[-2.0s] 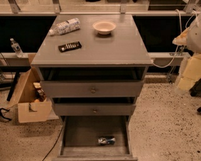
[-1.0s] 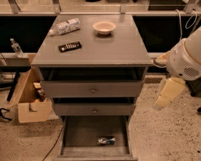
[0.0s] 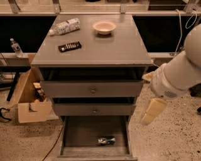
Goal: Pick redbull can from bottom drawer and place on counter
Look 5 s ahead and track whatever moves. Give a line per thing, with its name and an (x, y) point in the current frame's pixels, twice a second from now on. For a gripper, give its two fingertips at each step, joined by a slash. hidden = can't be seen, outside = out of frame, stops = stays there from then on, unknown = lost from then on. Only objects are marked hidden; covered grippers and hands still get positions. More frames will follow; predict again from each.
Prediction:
robot gripper: (143, 77)/(143, 124) (136, 85)/(136, 128) (129, 92)/(130, 133) (125, 100)/(126, 138) (124, 109)/(127, 143) (123, 113)/(124, 145) (122, 114)/(123, 145) (119, 115)/(120, 144) (117, 117)/(118, 145) (113, 120)/(115, 146) (110, 122)/(112, 147)

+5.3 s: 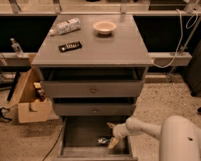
blue and silver Red Bull can: (106, 141) (106, 141) (106, 141) (107, 140) (109, 139) (116, 131) (120, 127) (120, 124) (118, 119) (115, 114) (116, 109)
robot gripper: (107, 123)/(110, 148) (106, 125)/(108, 148) (106, 127)/(107, 149) (106, 132)/(106, 146) (107, 134)/(107, 143) (115, 125)/(116, 136) (119, 121)/(120, 132) (118, 118)/(120, 129) (116, 113)/(118, 125) (113, 107)/(116, 120) (113, 102)/(117, 116)

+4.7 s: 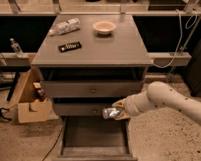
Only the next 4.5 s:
blue and silver Red Bull can: (115, 112) (116, 108) (118, 104) (119, 99) (121, 94) (120, 76) (117, 54) (112, 46) (108, 40) (105, 44)
robot gripper: (112, 105)/(115, 119) (114, 101)/(117, 115) (116, 97)/(119, 111) (117, 92)/(121, 106) (118, 86)/(122, 101) (118, 67)/(121, 83) (115, 46)/(117, 61) (110, 38)/(111, 53) (106, 34)/(106, 47) (106, 30)/(106, 51)

